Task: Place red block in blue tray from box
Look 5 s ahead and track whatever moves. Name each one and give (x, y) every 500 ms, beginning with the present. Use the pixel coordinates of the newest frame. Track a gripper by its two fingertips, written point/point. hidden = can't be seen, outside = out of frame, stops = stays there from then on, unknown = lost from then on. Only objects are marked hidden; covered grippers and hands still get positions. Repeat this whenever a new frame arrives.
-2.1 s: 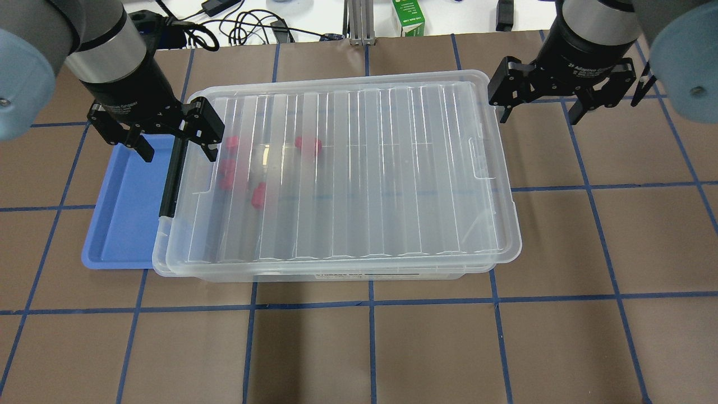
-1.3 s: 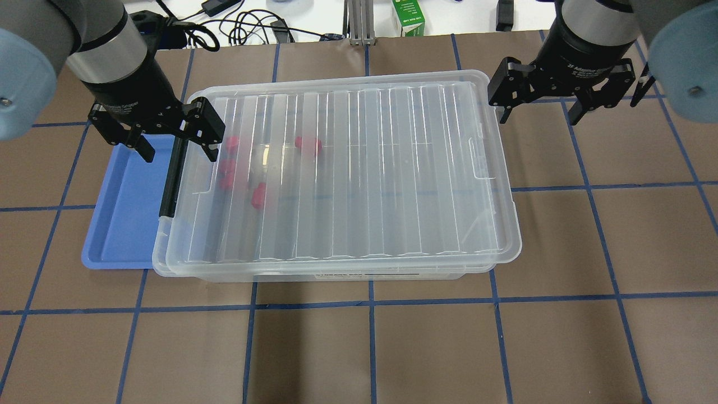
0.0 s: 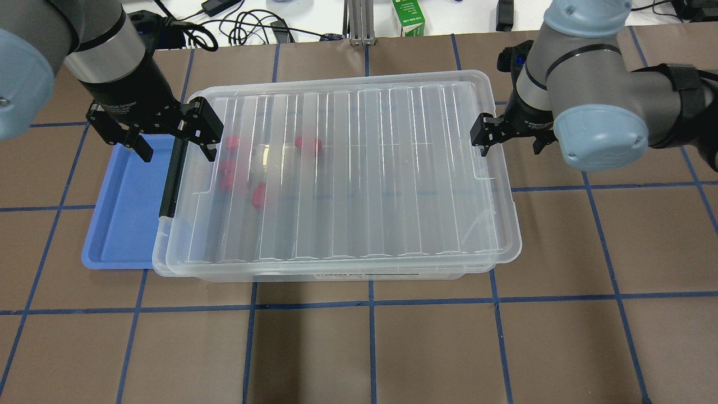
clear plastic box lid: (342, 171) (355, 171) (384, 170) (421, 169) (458, 167) (477, 167) stops
robot's left gripper: (153, 156)/(210, 155) (152, 155)/(210, 155) (151, 155)/(209, 155) (149, 154)/(206, 156) (159, 143)/(213, 145) (182, 140)/(229, 141) (209, 159)/(246, 160) (227, 177)/(259, 177) (239, 188)/(269, 187) (243, 192)/(273, 192) (248, 195)/(276, 194)
robot's right gripper: (485, 150)/(534, 149) (496, 153)/(544, 150) (534, 148)/(582, 142) (576, 147)/(623, 140) (612, 150)/(660, 143) (630, 152)/(679, 145) (634, 148)/(683, 141) (655, 124)/(709, 117) (696, 105)/outside (640, 100)/(708, 95) (533, 103)/(597, 103)

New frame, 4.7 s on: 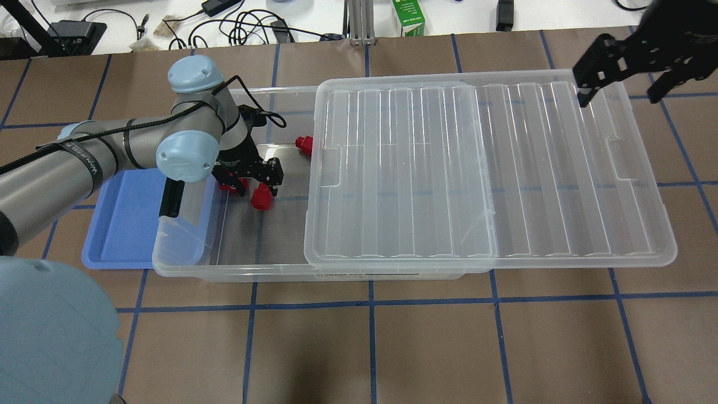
red block: (261, 196) (259, 195) (222, 172) (181, 145) (140, 118) (136, 135) (141, 162) (145, 181) (149, 185) (153, 190) (156, 193)
robot's left gripper: (245, 193)/(275, 193) (253, 195)/(272, 195) (252, 174)/(266, 174) (230, 132)/(246, 131) (148, 109)/(166, 107) (95, 133)/(111, 132) (125, 163)/(139, 163) (147, 184)/(160, 184) (147, 193)/(167, 192) (123, 174)/(159, 173) (91, 146)/(132, 146)
robot's right gripper: (582, 101)/(647, 98) (517, 102)/(580, 102) (513, 99)/(576, 99) (513, 99)/(576, 99) (514, 100)/(577, 99) (513, 101)/(576, 100) (513, 102)/(576, 101) (516, 100)/(579, 99) (545, 94)/(609, 94) (639, 97)/(702, 91) (693, 147)/outside

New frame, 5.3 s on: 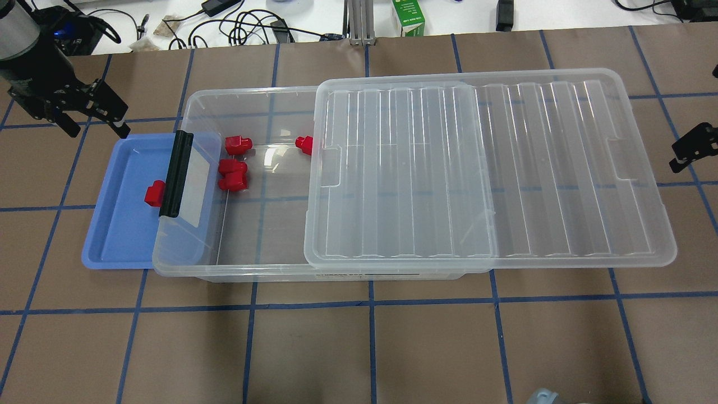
clear plastic box lid: (479, 167) (475, 167) (453, 167) (418, 168) (383, 170) (355, 171) (344, 171) stops
robot's left gripper: (81, 133)/(127, 134) (122, 131)/(176, 132) (140, 142)/(197, 143) (145, 156)/(203, 155) stops
robot's right gripper: (676, 167)/outside (655, 171)/(705, 171) (623, 163)/(672, 164) (587, 158)/(637, 160) (550, 155)/(600, 159) (517, 154)/(566, 157) (509, 151)/(558, 154) (520, 128)/(572, 129) (544, 106)/(608, 108) (536, 112)/(603, 112) (509, 116)/(576, 115)

